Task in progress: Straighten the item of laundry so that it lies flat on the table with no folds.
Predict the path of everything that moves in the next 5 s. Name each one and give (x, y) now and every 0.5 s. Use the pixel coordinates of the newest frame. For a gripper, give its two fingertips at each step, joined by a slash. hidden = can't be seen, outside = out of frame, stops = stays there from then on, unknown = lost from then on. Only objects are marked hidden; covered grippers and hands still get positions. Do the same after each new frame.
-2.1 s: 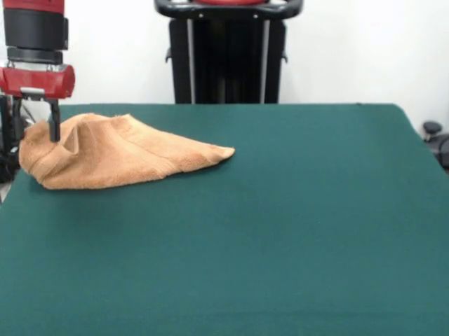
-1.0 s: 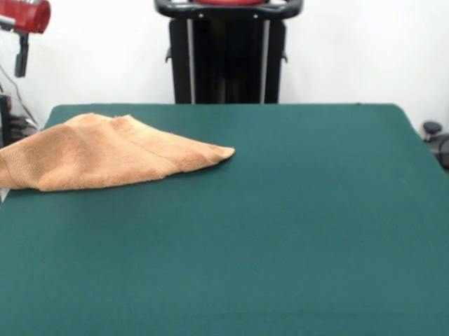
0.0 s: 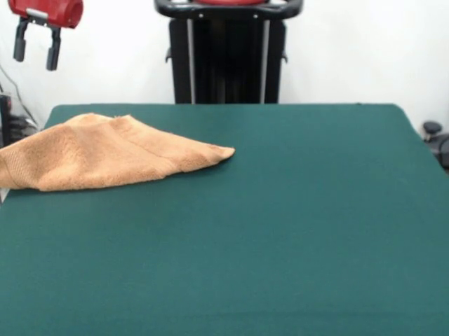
gripper: (48, 71)/(25, 63) (51, 74)/(30, 66) (64, 86)/(46, 79) (70, 99)/(56, 92) (93, 112)/(81, 105) (99, 115)/(97, 107) (113, 112)/(114, 104) (125, 109)/(127, 103) (126, 103)/(129, 98) (123, 103)/(127, 97) (128, 105)/(130, 99)

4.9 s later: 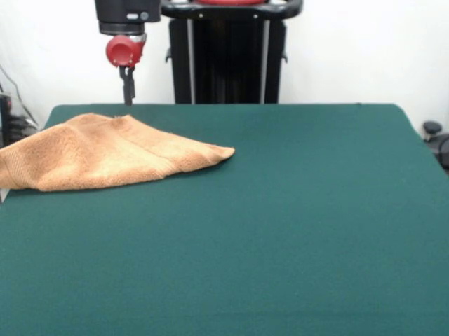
gripper: (127, 105)/(130, 99) (123, 106)/(126, 100) (112, 116)/(117, 110) (108, 123)/(113, 118) (108, 125)/(112, 119) (105, 137)/(107, 131) (101, 147)/(103, 140) (85, 137)/(85, 128) (92, 138)/(91, 130) (88, 136)/(87, 127) (95, 135)/(89, 124)

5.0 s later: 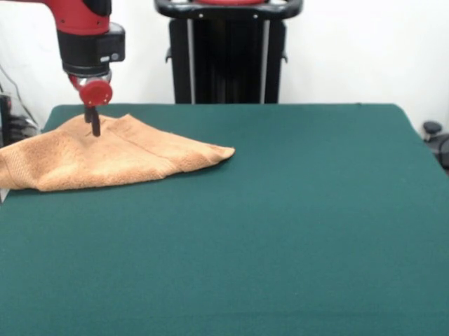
gripper: (95, 133)/(89, 123) (98, 118)/(89, 106) (103, 128)/(94, 115) (108, 136)/(99, 124) (108, 136)/(99, 125) (108, 137)/(99, 125) (108, 136)/(99, 125) (107, 137)/(98, 126) (104, 136)/(104, 136) (104, 136)/(104, 136) (104, 131)/(104, 131)

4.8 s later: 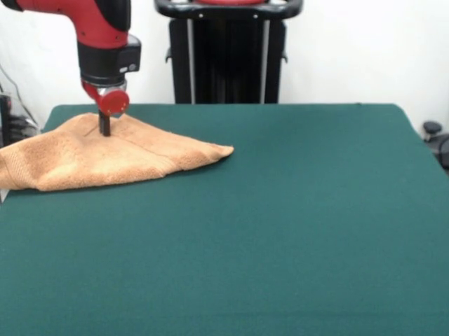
gripper: (104, 135)/(104, 135) (98, 124)/(98, 124) (86, 98)/(86, 98) (96, 107)/(95, 102) (103, 115)/(99, 104) (107, 116)/(102, 105) (115, 117)/(109, 107) (129, 118)/(122, 108) (131, 122)/(125, 112) (98, 120)/(97, 110) (75, 113)/(77, 102)

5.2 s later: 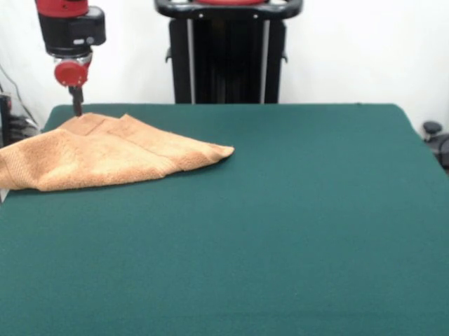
gripper: (77, 115)/(79, 105) (73, 121)/(75, 111) (51, 126)/(52, 116) (44, 129)/(44, 120) (19, 111)/(20, 103) outside outside (27, 122)/(27, 123) (25, 124)/(25, 125) (34, 132)/(37, 133) (71, 144)/(70, 144)

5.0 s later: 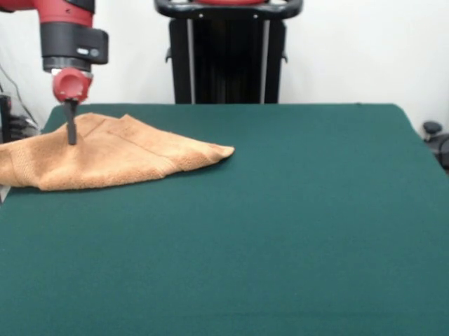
orange towel: (104, 153) (104, 152) (104, 153) (104, 153) (103, 152) (103, 147) (107, 140) (115, 139) (123, 140) (140, 143) (140, 146)
gripper: (71, 144)/(70, 144) (86, 149)/(85, 148) (75, 146)/(75, 145) (76, 146)/(76, 146) (76, 146)/(76, 146) (78, 129)/(78, 129) (100, 122)/(100, 122) (124, 121)/(124, 121) (124, 122)/(124, 122) (163, 123)/(163, 123) (165, 124)/(165, 124)

